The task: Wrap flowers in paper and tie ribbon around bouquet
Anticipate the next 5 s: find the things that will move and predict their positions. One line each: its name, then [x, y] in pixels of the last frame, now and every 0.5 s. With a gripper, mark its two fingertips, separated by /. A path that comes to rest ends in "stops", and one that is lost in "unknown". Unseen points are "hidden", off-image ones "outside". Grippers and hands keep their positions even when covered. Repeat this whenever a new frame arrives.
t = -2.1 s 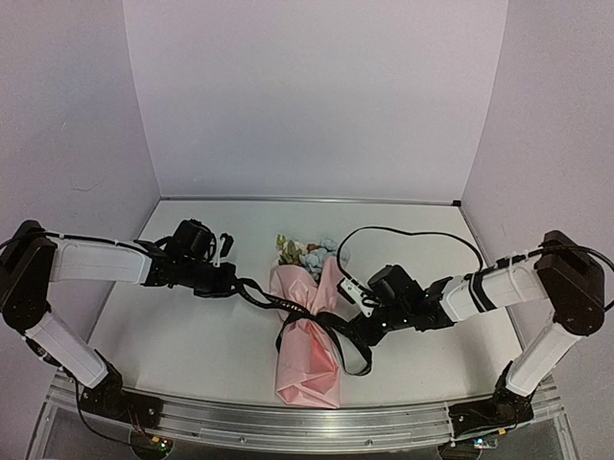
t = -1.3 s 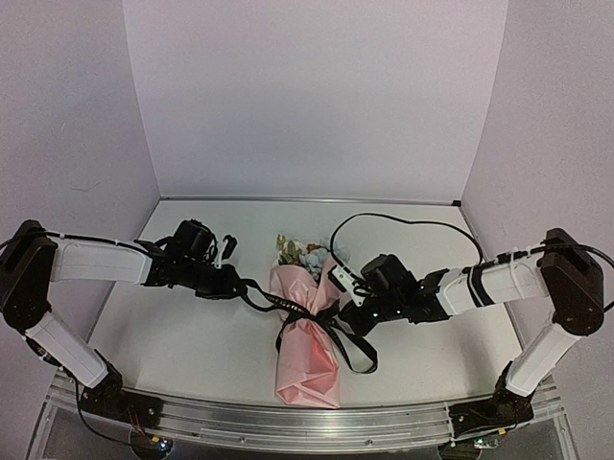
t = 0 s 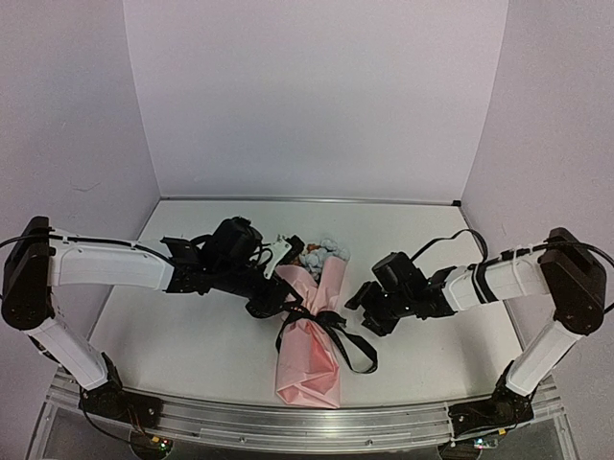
pink wrapped flower bouquet: [309, 323] [309, 323] [309, 323] [309, 323] [314, 323] [319, 324] [320, 324] [322, 325] [326, 324] stops
black printed ribbon: [318, 326] [318, 326] [318, 326] [318, 326] [324, 328] [331, 330] [334, 331] [337, 333] [340, 332] stops
left gripper: [301, 299]/[297, 304] [296, 304]/[293, 308] [294, 306]/[290, 310] [293, 306]/[290, 310] [305, 310]/[301, 314] [317, 314]/[313, 319] [322, 320]/[317, 325] [326, 325]/[321, 331] [321, 316]/[316, 320] [316, 306]/[311, 310] [297, 335]/[292, 342]
right gripper: [345, 306]/[363, 324] [340, 307]/[354, 331] [332, 310]/[344, 331] [330, 314]/[336, 323] [338, 316]/[341, 321] [345, 316]/[348, 321] [351, 316]/[354, 321] [357, 315]/[360, 320] [364, 319]/[367, 323] [371, 323]/[374, 327] [370, 323]/[373, 327]

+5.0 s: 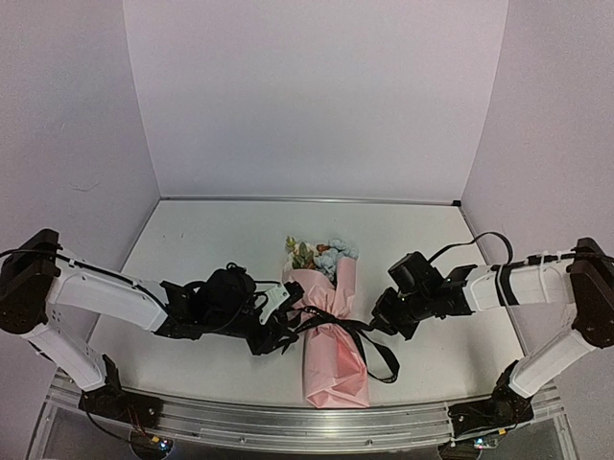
pink wrapped flower bouquet: [329, 323] [329, 323] [327, 323] [324, 324] [318, 324] [308, 325] [301, 325] [299, 325] [301, 325] [306, 325] [306, 325]
black printed ribbon: [342, 331] [342, 331] [341, 330] [334, 331] [327, 331] [321, 332] stops
left gripper: [297, 334]/[292, 341] [297, 342]/[293, 347] [288, 335]/[286, 339] [274, 333]/[272, 336] [263, 331]/[261, 335] [256, 330]/[254, 334] [253, 329]/[251, 333] [257, 331]/[255, 335] [269, 339]/[266, 346] [272, 335]/[270, 345] [274, 322]/[272, 330]
right gripper: [370, 323]/[373, 327] [369, 322]/[372, 326] [371, 321]/[374, 325] [375, 321]/[378, 325] [377, 320]/[380, 324] [380, 322]/[383, 326] [382, 325]/[386, 328] [378, 325]/[385, 328] [362, 328]/[374, 329] [361, 358]/[373, 359] [359, 361]/[371, 363]

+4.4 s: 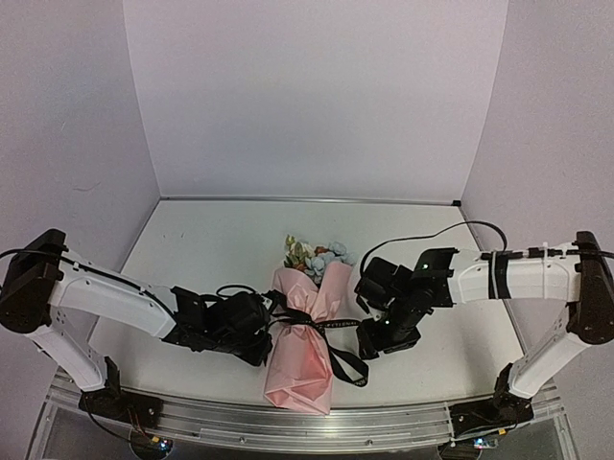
black printed ribbon: [321, 332] [320, 332] [319, 332] [318, 333] [317, 329] [315, 325] [314, 321] [314, 320] [320, 320] [324, 321] [325, 325]
left gripper: [272, 338]/[270, 349] [273, 325]/[271, 334] [275, 312]/[273, 319] [276, 299]/[274, 305] [268, 297]/[267, 303] [260, 295]/[259, 300] [254, 295]/[253, 300] [253, 297]/[252, 302] [256, 295]/[255, 300] [259, 296]/[258, 301] [266, 301]/[264, 306]
right gripper: [362, 356]/[373, 357] [360, 360]/[371, 362] [358, 364]/[369, 366] [356, 368]/[367, 371] [362, 356]/[371, 360] [369, 344]/[375, 349] [375, 335]/[379, 340] [380, 332]/[384, 337] [386, 327]/[392, 331] [389, 327]/[397, 332] [389, 334]/[398, 341]

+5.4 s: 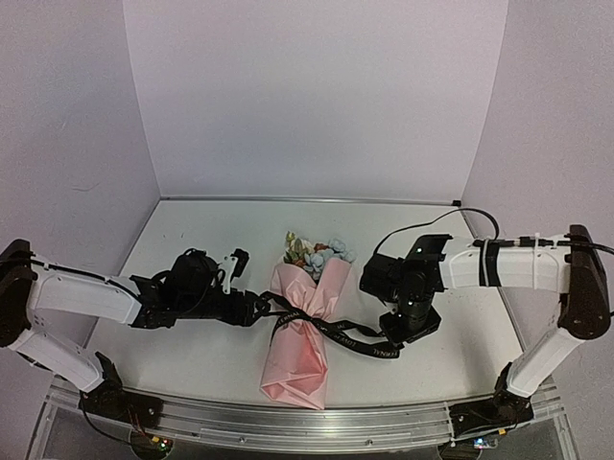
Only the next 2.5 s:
left gripper: [271, 304]/[269, 310] [255, 262]/[254, 267] [246, 241]/[245, 247] [240, 232]/[240, 238] [233, 221]/[233, 228] [229, 216]/[229, 222]
right gripper: [389, 339]/[399, 347] [398, 331]/[408, 339] [406, 325]/[415, 333] [413, 316]/[423, 325] [417, 314]/[427, 324] [419, 313]/[430, 323]

